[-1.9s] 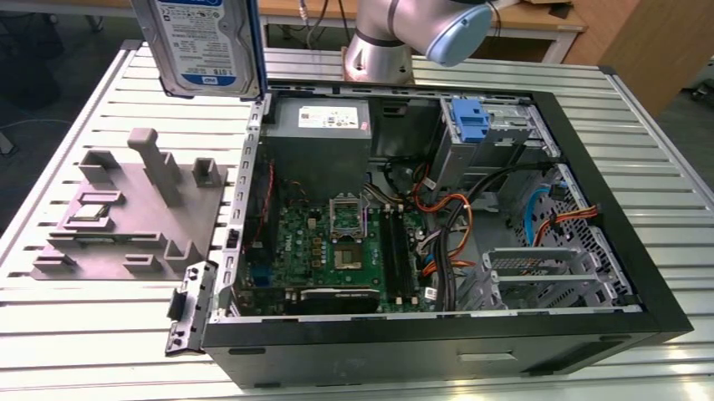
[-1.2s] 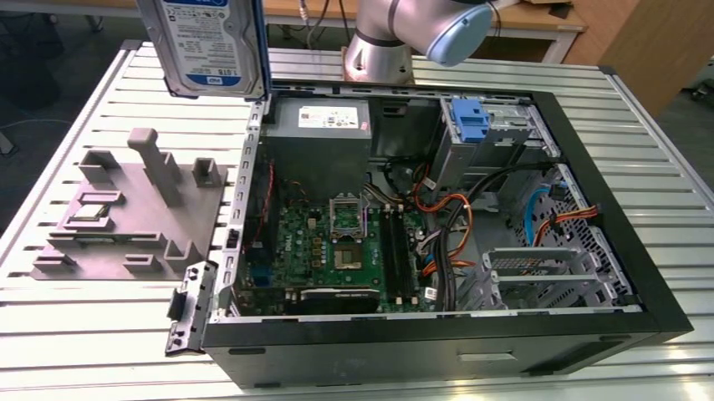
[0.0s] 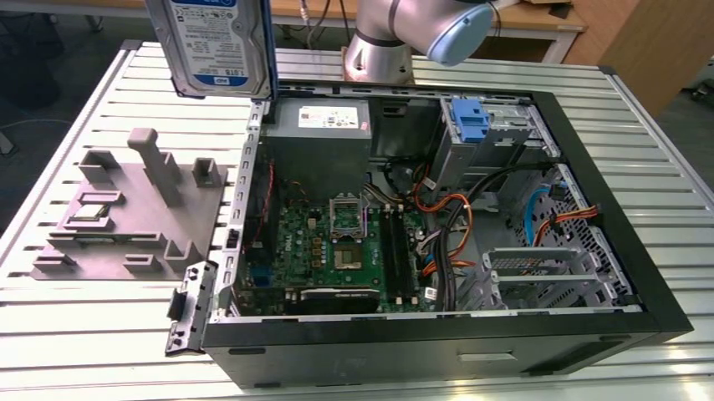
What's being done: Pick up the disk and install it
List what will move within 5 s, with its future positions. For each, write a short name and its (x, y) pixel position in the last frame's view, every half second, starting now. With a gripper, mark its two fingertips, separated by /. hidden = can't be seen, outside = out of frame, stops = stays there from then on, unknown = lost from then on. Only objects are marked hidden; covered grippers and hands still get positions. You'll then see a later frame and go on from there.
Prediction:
hard disk in blue caddy: (213, 27) (219, 27) (226, 27) (232, 28) (243, 28) (247, 28) (249, 28) (250, 28) (262, 29) (278, 31) (289, 38)
gripper: outside outside outside outside outside outside outside outside outside outside outside/(249, 0)

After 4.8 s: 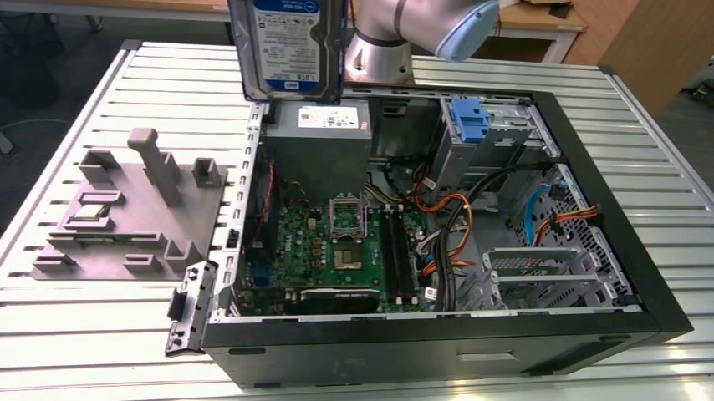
hard disk in blue caddy: (288, 33) (291, 45) (301, 52) (323, 55) (340, 59) (348, 65) (361, 70) (375, 76) (386, 81) (393, 91) (407, 94)
gripper: outside outside/(248, 8) outside/(261, 13) (288, 2)/(284, 17) (311, 5)/(308, 19) (316, 11)/(314, 26) (318, 21)/(316, 37) (342, 25)/(341, 41) (353, 29)/(354, 45) (358, 41)/(359, 58) (374, 45)/(375, 62)

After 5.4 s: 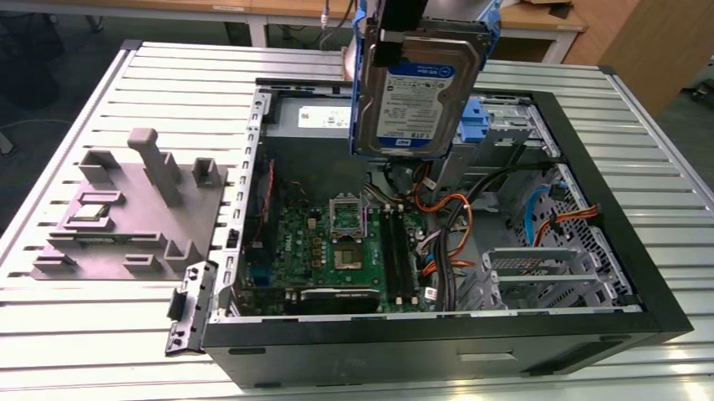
hard disk in blue caddy: (415, 96) (415, 96) (415, 97) (415, 98) (415, 98) (415, 99) (416, 102) (417, 106) (418, 110) (419, 115) (421, 123)
gripper: (383, 46)/(384, 63) (383, 46)/(384, 63) (383, 48)/(385, 65) (383, 48)/(385, 66) (383, 49)/(385, 66) (383, 50)/(385, 67) (383, 52)/(385, 70) (384, 55)/(386, 73) (384, 58)/(386, 77) (386, 64)/(388, 83) (387, 72)/(389, 92)

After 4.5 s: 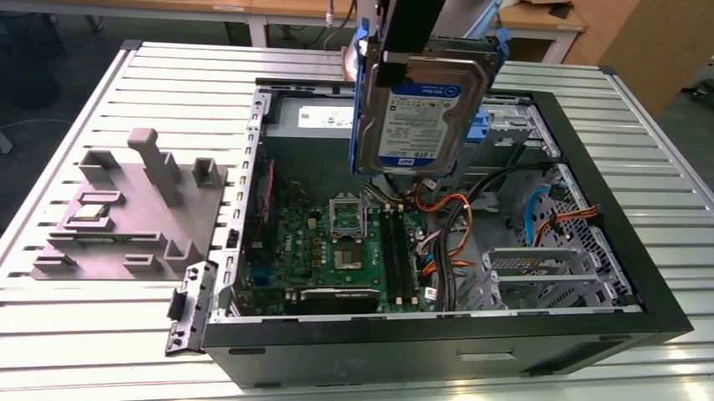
hard disk in blue caddy: (419, 115) (421, 123) (423, 130) (425, 139) (431, 145) (438, 151) (456, 153) (467, 154) (479, 156) (481, 163) (484, 167)
gripper: (386, 64)/(388, 83) (387, 72)/(389, 92) (388, 80)/(390, 101) (389, 88)/(392, 109) (391, 95)/(393, 117) (402, 101)/(405, 124) (418, 103)/(422, 125) (434, 104)/(439, 127) (444, 105)/(450, 128) (447, 112)/(453, 136) (448, 117)/(454, 141)

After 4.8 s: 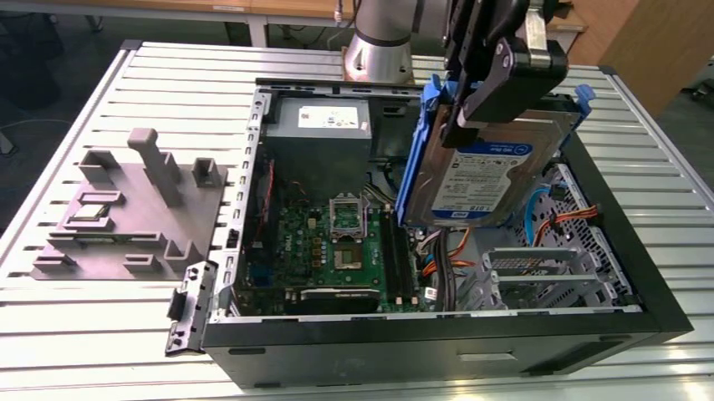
hard disk in blue caddy: (483, 167) (486, 168) (488, 168) (491, 169) (498, 171) (506, 174) (511, 181) (532, 185) (554, 188) (562, 193) (570, 197)
gripper: (448, 117)/(454, 141) (448, 118)/(454, 142) (449, 118)/(455, 142) (453, 119)/(460, 143) (467, 119)/(474, 143) (472, 123)/(480, 147) (477, 133)/(485, 159) (499, 137)/(509, 163) (525, 140)/(536, 166) (538, 144)/(549, 169) (544, 151)/(556, 177)

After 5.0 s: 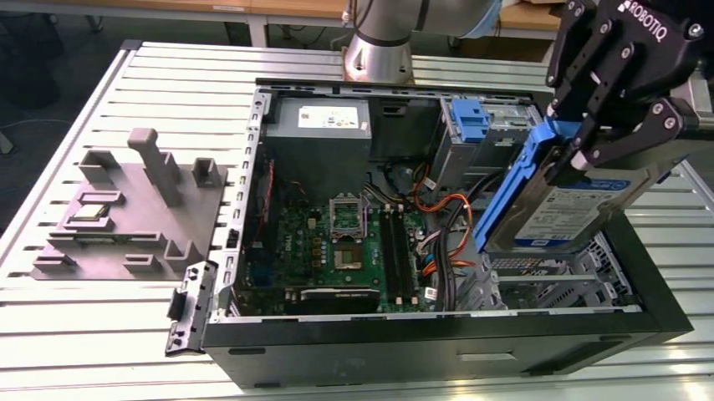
hard disk in blue caddy: (570, 197) (574, 200) (578, 202) (582, 204) (583, 207) (585, 209) (586, 212) (587, 214) stops
gripper: (544, 151)/(556, 177) (551, 154)/(563, 180) (553, 157)/(566, 183) (559, 159)/(572, 185) (563, 163)/(576, 189) (565, 167)/(578, 192) (566, 169)/(578, 195) (566, 171)/(579, 197) stops

